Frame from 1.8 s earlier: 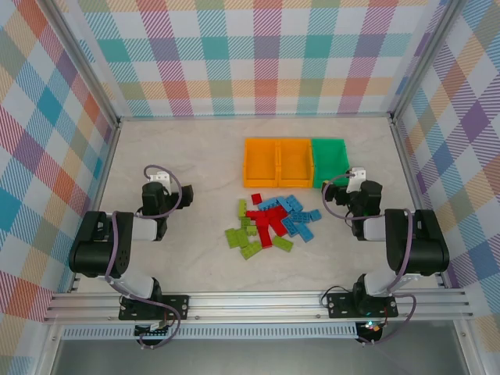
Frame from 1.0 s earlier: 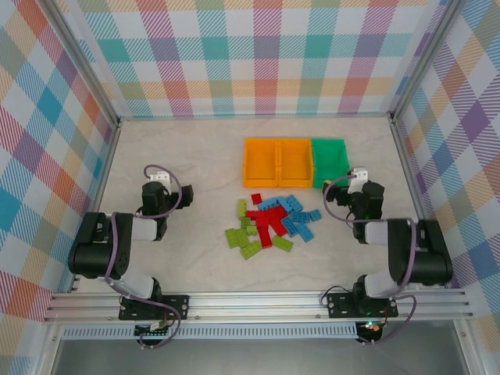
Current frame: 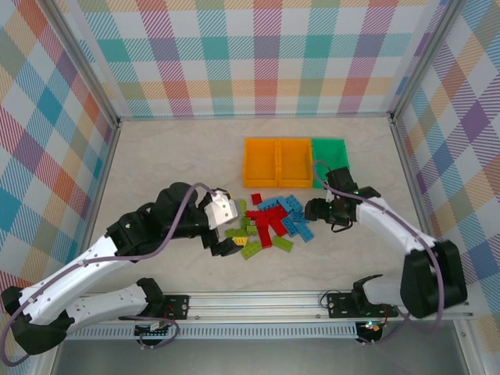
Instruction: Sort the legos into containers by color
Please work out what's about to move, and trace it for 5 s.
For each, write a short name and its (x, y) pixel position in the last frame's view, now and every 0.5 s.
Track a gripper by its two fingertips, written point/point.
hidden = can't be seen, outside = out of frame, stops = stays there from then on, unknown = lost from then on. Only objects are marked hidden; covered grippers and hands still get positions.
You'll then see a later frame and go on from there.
robot's left gripper: (235, 203)/(246, 237) (227, 222)/(232, 256) (225, 225)/(229, 259) (224, 220)/(231, 253) (214, 202)/(230, 232) (203, 193)/(226, 215) (213, 194)/(239, 198) (232, 208)/(247, 208) (239, 206)/(242, 205) (251, 168)/(255, 167) (262, 153)/(270, 153)
robot's right gripper: (309, 214)/(330, 218) (314, 219)/(327, 220) (311, 215)/(318, 215) (322, 187)/(328, 188) (326, 157)/(333, 159) (324, 153)/(338, 157) (282, 208)/(298, 207) (276, 220)/(292, 218) (277, 216)/(294, 214) (286, 203)/(304, 201) (291, 203)/(310, 202)

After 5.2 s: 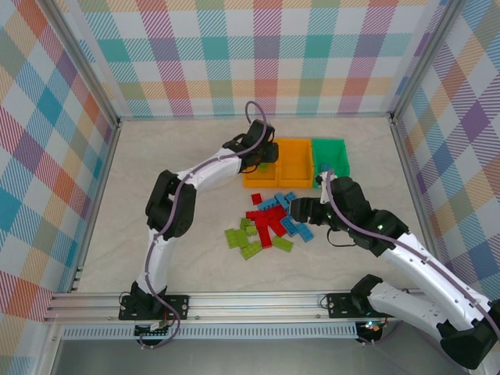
long blue brick: (304, 231) (304, 231) hidden hidden hidden hidden hidden (325, 158) stops
robot's left gripper: (261, 150)/(272, 150) (248, 155)/(261, 163) (231, 209)/(238, 243) (233, 213)/(237, 249) (233, 203)/(242, 237) (232, 204)/(242, 237) (230, 192)/(254, 206) (236, 199)/(257, 197) (243, 201)/(261, 198) (248, 200)/(254, 199) (287, 154)/(294, 154)
robot's right gripper: (292, 205)/(311, 204) (297, 216)/(316, 217) (301, 237)/(313, 237) (310, 218)/(317, 218) (328, 162)/(335, 164) (324, 156)/(337, 159) (311, 180)/(325, 183) (293, 217)/(310, 218) (295, 218)/(312, 219) (297, 215)/(316, 217) (306, 208)/(326, 210)

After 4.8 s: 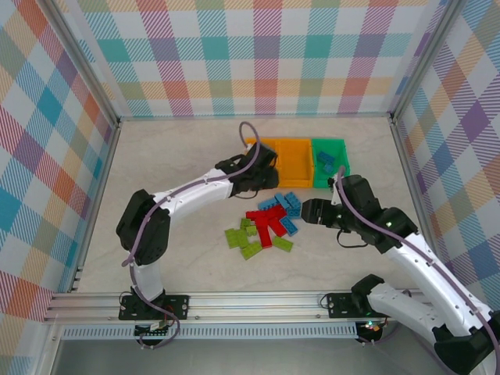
long green brick: (283, 244) (283, 244) (283, 244) (283, 244) (283, 244) (283, 244) (283, 244) hidden hidden (266, 181) (260, 173)
robot's left gripper: (266, 179)/(273, 178) (293, 156)/(301, 157) (286, 150)/(302, 152) (246, 164)/(261, 178) (225, 215)/(232, 249) (228, 226)/(229, 261) (230, 228)/(229, 263) (230, 229)/(229, 264) (230, 230)/(229, 265) (229, 221)/(233, 256) (226, 212)/(234, 245)
robot's right gripper: (304, 209)/(323, 212) (307, 211)/(327, 214) (307, 214)/(327, 217) (298, 216)/(318, 219) (284, 228)/(304, 230) (281, 237)/(299, 237) (278, 250)/(296, 245) (280, 253)/(295, 244) (280, 252)/(287, 247) (270, 215)/(278, 212) (256, 168)/(268, 166)

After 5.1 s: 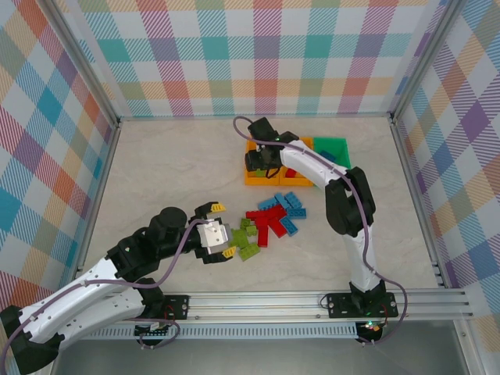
long green brick: (232, 238) (232, 238) (232, 238) (232, 238) (232, 238) (227, 241) (222, 245) hidden hidden hidden hidden
robot's left gripper: (226, 212)/(234, 245) (225, 208)/(237, 239) (215, 211)/(240, 210) (219, 228)/(236, 222) (220, 239)/(234, 234) (214, 244)/(226, 240) (216, 243)/(224, 242) (243, 191)/(250, 191) (252, 154)/(264, 153) (245, 153)/(260, 154) (208, 198)/(224, 226)
robot's right gripper: (253, 165)/(268, 162) (271, 178)/(293, 175) (286, 232)/(308, 229) (283, 238)/(306, 234) (282, 236)/(306, 233) (281, 237)/(305, 233) (280, 237)/(305, 233) (286, 222)/(312, 218) (288, 213)/(315, 210) (281, 222)/(307, 220) (260, 238)/(281, 238)

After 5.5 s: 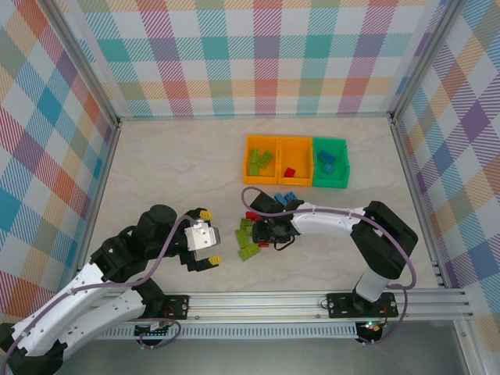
long red brick: (262, 237) (274, 211) (285, 184) (294, 162) stops
long blue brick: hidden hidden hidden (289, 226) (289, 226) (289, 226) hidden hidden hidden hidden (327, 166)
robot's left gripper: (214, 220)/(221, 254) (215, 221)/(222, 255) (216, 219)/(224, 252) (215, 218)/(224, 251) (217, 192)/(240, 210) (229, 202)/(248, 224) (227, 205)/(244, 231) (232, 208)/(247, 233) (230, 206)/(249, 226) (230, 208)/(255, 218) (253, 199)/(273, 208)
robot's right gripper: (258, 237)/(272, 237) (269, 228)/(276, 227) (291, 161)/(298, 162) (288, 153)/(301, 154) (302, 178)/(317, 178) (291, 230)/(310, 231) (287, 230)/(297, 229) (293, 213)/(301, 212) (322, 160)/(330, 162) (319, 150)/(336, 155) (299, 217)/(316, 217)

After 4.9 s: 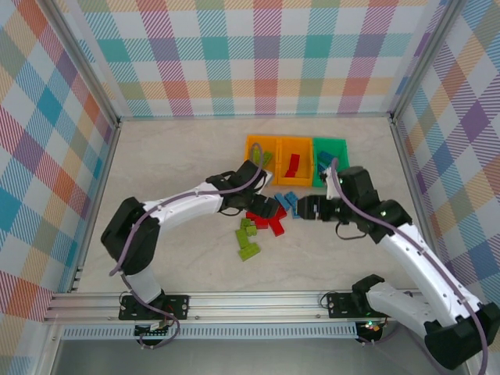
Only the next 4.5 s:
long red brick: (255, 215) (255, 215) hidden hidden hidden (219, 261) hidden hidden hidden hidden
robot's left gripper: (251, 198)/(272, 208) (246, 202)/(266, 211) (241, 203)/(256, 208) (225, 204)/(246, 208) (223, 208)/(237, 212) (219, 209)/(233, 213) (198, 249)/(223, 242) (204, 268)/(231, 255) (210, 270)/(227, 263) (237, 219)/(254, 214)
robot's right gripper: (298, 206)/(315, 206) (303, 225)/(321, 226) (300, 226)/(318, 228) (296, 226)/(315, 228) (294, 227)/(314, 229) (293, 228)/(313, 229) (288, 226)/(309, 228) (289, 230)/(310, 231) (289, 232)/(309, 233) (290, 227)/(311, 226)

